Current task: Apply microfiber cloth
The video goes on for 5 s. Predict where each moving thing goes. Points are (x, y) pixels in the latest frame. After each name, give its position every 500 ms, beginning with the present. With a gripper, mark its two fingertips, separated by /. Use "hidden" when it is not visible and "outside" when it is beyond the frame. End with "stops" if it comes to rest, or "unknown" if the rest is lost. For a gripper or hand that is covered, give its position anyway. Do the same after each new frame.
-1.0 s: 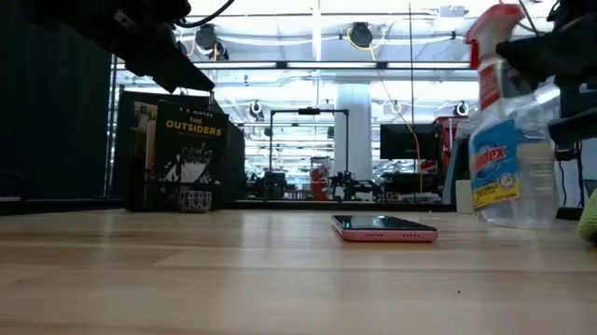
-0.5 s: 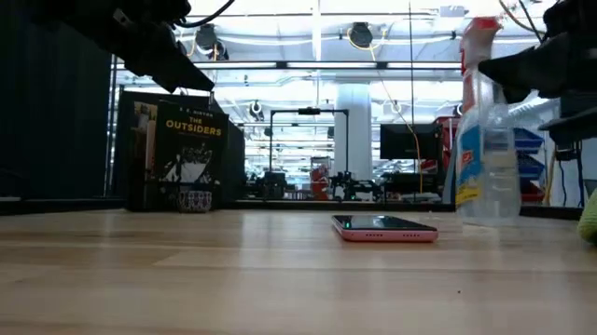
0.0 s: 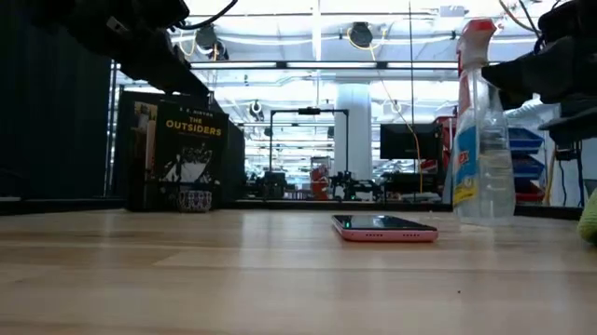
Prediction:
left gripper: (209, 92)/(170, 95) (207, 102)/(164, 110) (172, 132)/(137, 137) (144, 146)/(116, 153) (141, 100)/(118, 123) (139, 63)/(119, 100) stops

